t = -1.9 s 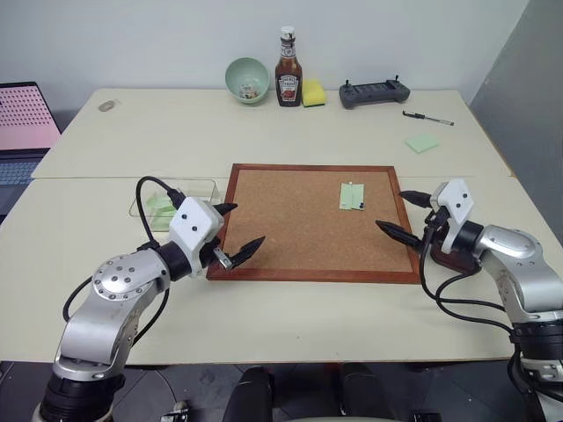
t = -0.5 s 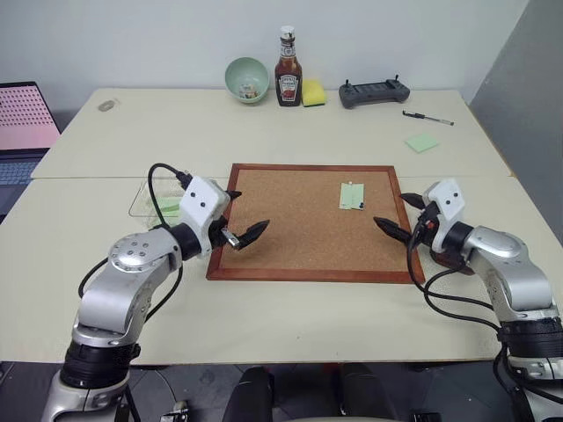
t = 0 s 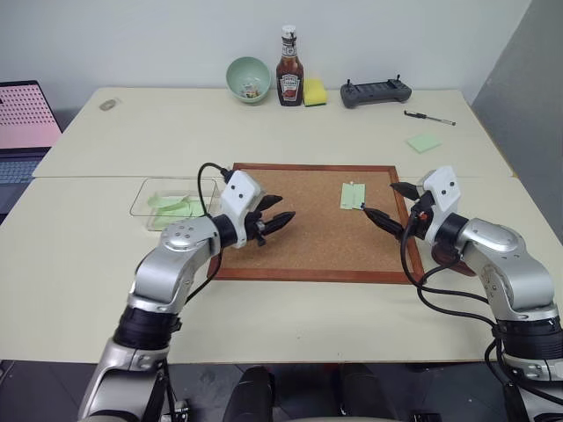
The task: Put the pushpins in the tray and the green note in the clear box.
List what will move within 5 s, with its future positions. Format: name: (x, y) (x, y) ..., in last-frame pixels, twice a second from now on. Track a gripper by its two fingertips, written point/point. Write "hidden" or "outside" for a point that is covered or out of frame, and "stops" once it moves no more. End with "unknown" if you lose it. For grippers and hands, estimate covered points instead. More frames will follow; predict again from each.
white pushpin: (351, 183) (351, 183) (351, 183) (351, 183) (348, 183) (347, 182) (351, 170) (383, 167) (444, 212) (449, 250) (443, 249)
left gripper: (283, 198)/(296, 212) (306, 201)/(308, 203) (315, 215)/(316, 218) (317, 215)/(318, 217) (315, 215)/(316, 217) (315, 215)/(316, 217) (315, 215)/(316, 218) (317, 216)/(318, 219) (319, 219)/(320, 222) stops
right gripper: (390, 185)/(362, 207) (385, 186)/(358, 207) (372, 176)/(346, 194) (356, 171)/(333, 188) (351, 181)/(345, 184) (349, 181)/(346, 184) (353, 170)/(350, 172) (384, 166)/(381, 170) (446, 212)/(443, 215) (452, 248)/(449, 251) (447, 228)/(439, 250)

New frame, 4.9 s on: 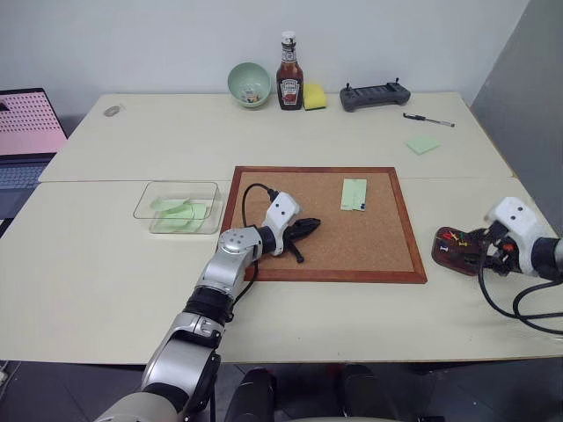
right gripper: (461, 235)/(455, 258) (390, 201)/(376, 217) (371, 201)/(361, 212) (363, 203)/(358, 208) (362, 204)/(360, 207) (363, 204)/(359, 209) (364, 204)/(362, 208) (366, 201)/(362, 205) (368, 195)/(359, 203) (369, 190)/(355, 201) (368, 192)/(354, 206)

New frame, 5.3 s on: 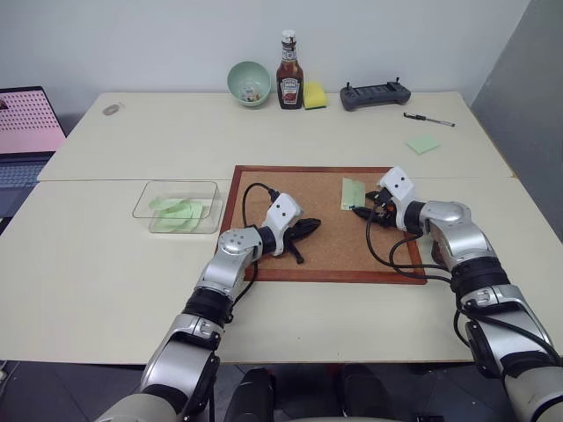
dark blue pushpin: (353, 207) (352, 207) (350, 207) (350, 207) (350, 207) (350, 207) (350, 206) (353, 207) (365, 205) (412, 224) (466, 249)
right gripper: (365, 194)/(351, 208) (363, 196)/(349, 212) (360, 195)/(350, 212) (357, 186)/(347, 203) (356, 192)/(351, 202) (355, 198)/(351, 208) (353, 204)/(351, 209) (356, 207)/(355, 209) (368, 205)/(367, 207) (414, 224)/(413, 226) (470, 251)/(468, 256)

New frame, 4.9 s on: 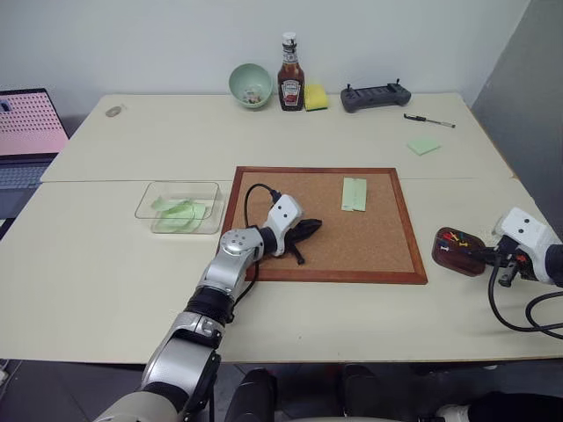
dark blue pushpin: (466, 251) (464, 238) hidden hidden hidden hidden hidden hidden hidden hidden hidden
left gripper: (321, 221)/(322, 223) (322, 221)/(323, 223) (322, 221)/(323, 223) (324, 220)/(325, 222) (322, 220)/(323, 222) (321, 220)/(322, 222) (322, 220)/(323, 222) (317, 218)/(320, 222) (318, 213)/(331, 226) (332, 207)/(350, 222) (333, 205)/(348, 213)
right gripper: (468, 251)/(467, 254) (476, 247)/(470, 263) (450, 217)/(439, 244) (362, 200)/(348, 222) (350, 191)/(336, 208) (343, 203)/(341, 206) (340, 193)/(339, 195) (342, 199)/(341, 203) (336, 202)/(335, 205) (326, 197)/(324, 200) (324, 195)/(322, 198)

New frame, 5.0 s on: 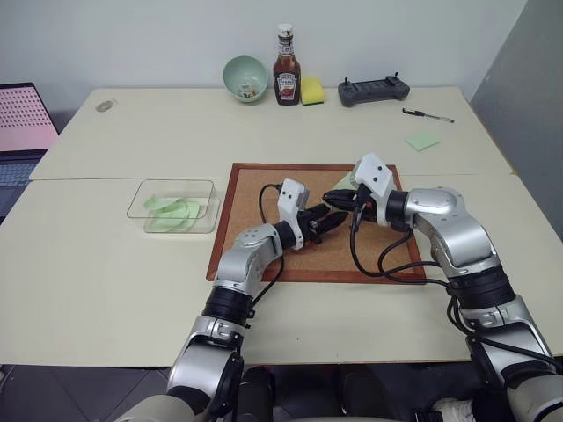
green paper note: (345, 191) (342, 186) (342, 186) (343, 188) (347, 191) (351, 194) (349, 194) (331, 189) (252, 166) (203, 178) (162, 185)
left gripper: (333, 205)/(348, 213) (342, 205)/(345, 207) (343, 205)/(345, 207) (342, 205)/(344, 207) (344, 206)/(346, 208) (346, 207)/(348, 209) (344, 207)/(346, 210) (326, 201)/(327, 204) (246, 177)/(248, 180) (195, 190)/(197, 192) (153, 198)/(156, 200)
right gripper: (324, 195)/(322, 198) (323, 193)/(322, 196) (327, 180)/(326, 183) (334, 184)/(333, 186) (415, 220)/(414, 223) (465, 240)/(463, 245) (468, 236)/(460, 253) (454, 220)/(439, 254) (368, 182)/(354, 220) (324, 190)/(314, 231) (289, 197)/(282, 239)

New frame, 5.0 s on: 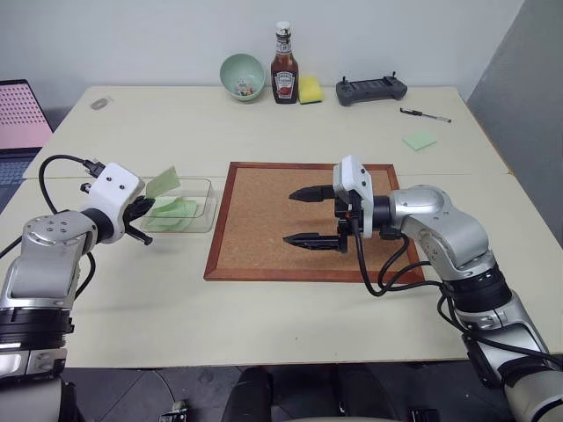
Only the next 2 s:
green paper note: (162, 185) (166, 201) (168, 210) stops
left gripper: (153, 198)/(156, 200) (155, 194)/(167, 204) (162, 189)/(180, 203) (191, 182)/(211, 196) (228, 182)/(247, 196)
right gripper: (289, 197)/(282, 239) (286, 196)/(280, 238) (291, 192)/(284, 233) (331, 184)/(315, 218) (375, 190)/(352, 218)

